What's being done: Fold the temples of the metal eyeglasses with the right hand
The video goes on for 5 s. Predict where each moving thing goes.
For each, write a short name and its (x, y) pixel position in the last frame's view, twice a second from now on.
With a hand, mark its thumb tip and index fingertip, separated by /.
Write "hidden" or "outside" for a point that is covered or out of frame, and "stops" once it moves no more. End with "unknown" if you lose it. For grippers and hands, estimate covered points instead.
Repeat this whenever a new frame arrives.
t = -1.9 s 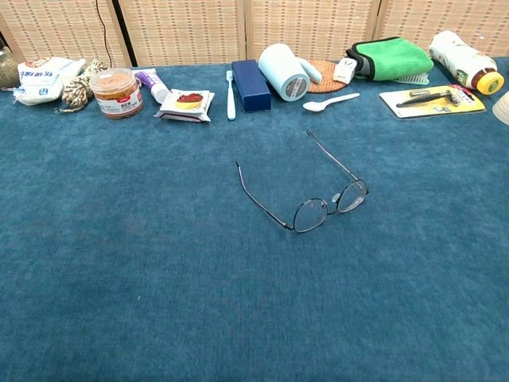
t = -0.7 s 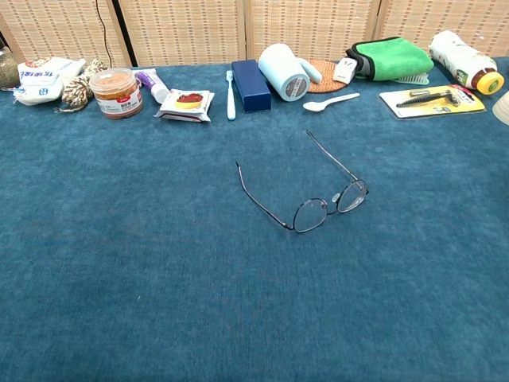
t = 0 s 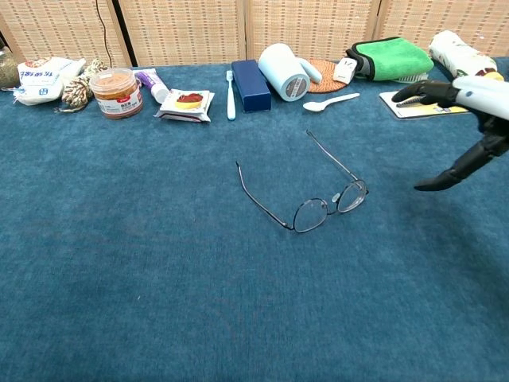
metal eyeglasses: (313, 192) (313, 192) (313, 192) (314, 190) (329, 178) (332, 175) (332, 175) (332, 175) (332, 177) (330, 179) (327, 180)
right robot hand: (415, 187)/(393, 99) (359, 191)/(344, 107) (342, 198)/(329, 118) (335, 198)/(324, 121) (354, 191)/(333, 120) (374, 194)/(345, 135) (376, 193)/(349, 144) (380, 192)/(356, 146) (375, 195)/(355, 152) (366, 198)/(348, 157) (360, 196)/(345, 157)

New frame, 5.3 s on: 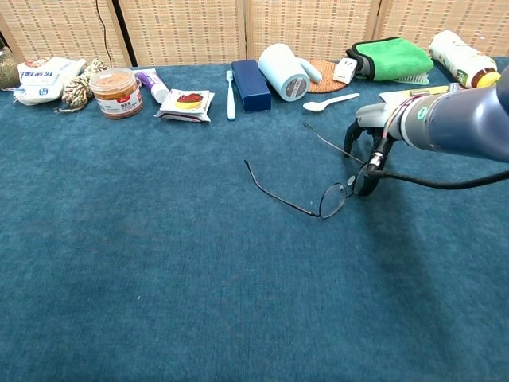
metal eyeglasses: (325, 178) (317, 182) (317, 184) (317, 184) (315, 187) (312, 188) (310, 183) (308, 178) stops
right robot hand: (359, 194)/(346, 156) (360, 191)/(356, 162) (364, 195)/(355, 166) (362, 195)/(349, 158) (353, 201)/(344, 166) (346, 202)/(340, 168) (344, 200)/(342, 170) (342, 198)/(344, 171) (339, 196)/(339, 169) (343, 192)/(338, 159) (341, 183)/(324, 140)

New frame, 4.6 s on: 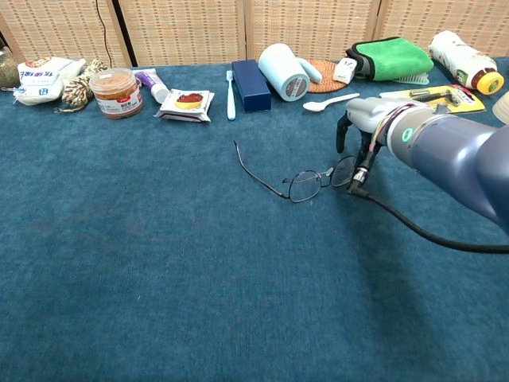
metal eyeglasses: (309, 176) (309, 176) (309, 176) (309, 176) (309, 176) (309, 176) (309, 176) (309, 176) (313, 176) (319, 179) (324, 181)
right robot hand: (348, 189)/(340, 153) (339, 181)/(321, 137) (323, 192)/(293, 151) (315, 199)/(275, 163) (308, 203)/(268, 170) (298, 208)/(260, 176) (313, 191)/(278, 162) (371, 182)/(340, 156) (395, 197)/(365, 176) (390, 189)/(351, 159) (372, 185)/(328, 146)

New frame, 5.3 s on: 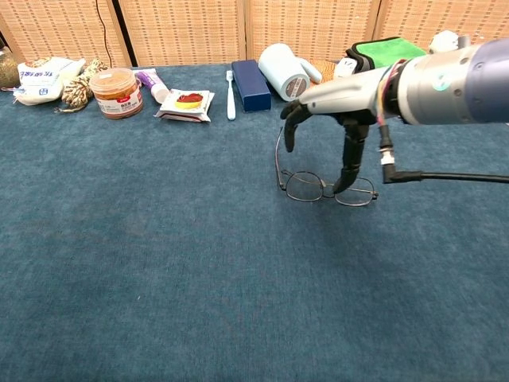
metal eyeglasses: (324, 181) (324, 181) (324, 181) (324, 181) (324, 182) (322, 182) (322, 182) (325, 183) (330, 183) (335, 185) (339, 186)
right robot hand: (333, 193)/(289, 151) (309, 203)/(268, 163) (309, 203)/(272, 170) (314, 203)/(277, 171) (318, 203)/(280, 172) (313, 204)/(274, 172) (307, 209)/(268, 178) (313, 208)/(276, 178) (316, 207)/(285, 178) (318, 204)/(295, 175) (320, 200)/(304, 170)

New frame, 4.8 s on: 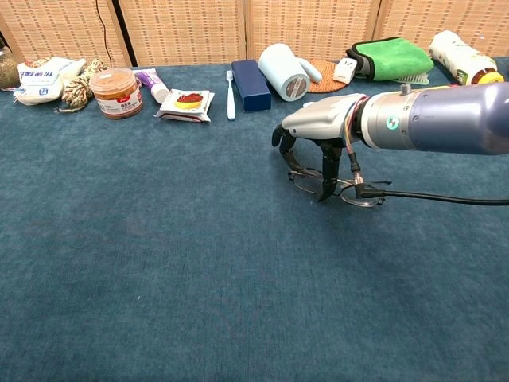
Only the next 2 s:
metal eyeglasses: (338, 186) (340, 185) (332, 209) stops
right robot hand: (319, 201)/(303, 171) (322, 200)/(305, 169) (340, 183)/(289, 132) (414, 148)/(374, 86) (458, 127)/(425, 58)

